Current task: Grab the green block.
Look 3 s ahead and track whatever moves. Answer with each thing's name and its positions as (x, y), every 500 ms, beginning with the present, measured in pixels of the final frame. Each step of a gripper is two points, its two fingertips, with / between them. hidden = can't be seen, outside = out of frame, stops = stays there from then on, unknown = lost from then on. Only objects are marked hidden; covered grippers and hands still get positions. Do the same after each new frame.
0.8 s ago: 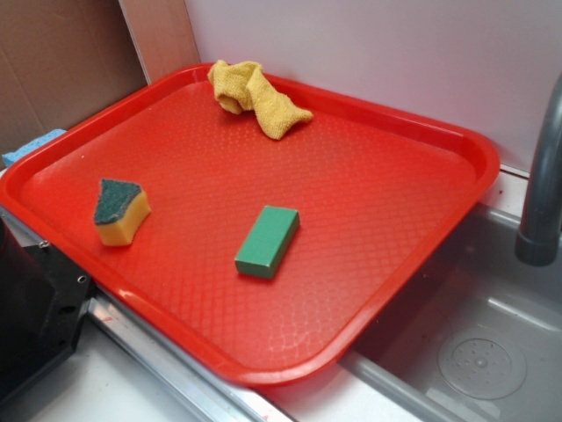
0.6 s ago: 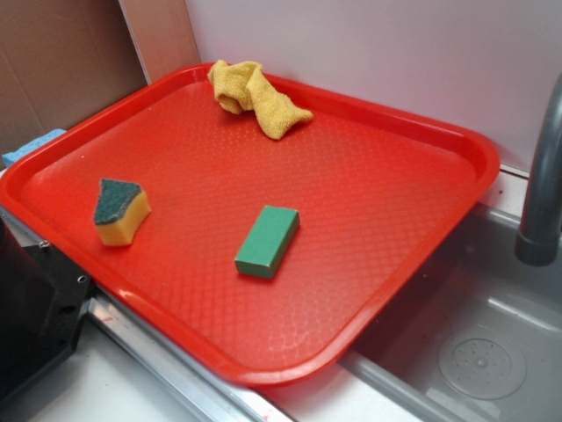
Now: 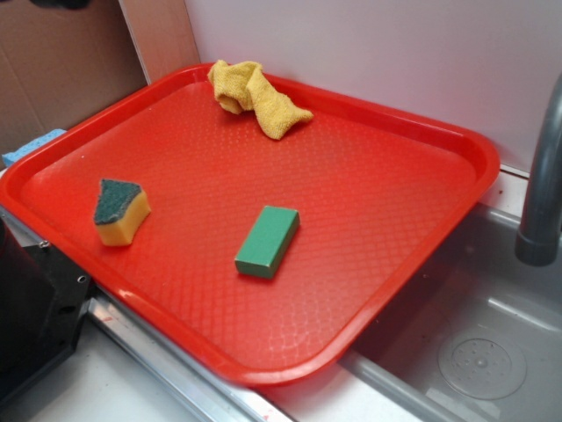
green block: (268, 242) (268, 242) (268, 242) (268, 242) (252, 203) (233, 155) (197, 81)
robot's right gripper: (20, 2)/(79, 7) (135, 99)/(211, 99) (215, 188)/(289, 200) (243, 240)/(310, 257) (265, 253)/(314, 266) (240, 212)/(284, 231) (190, 84)/(234, 92)

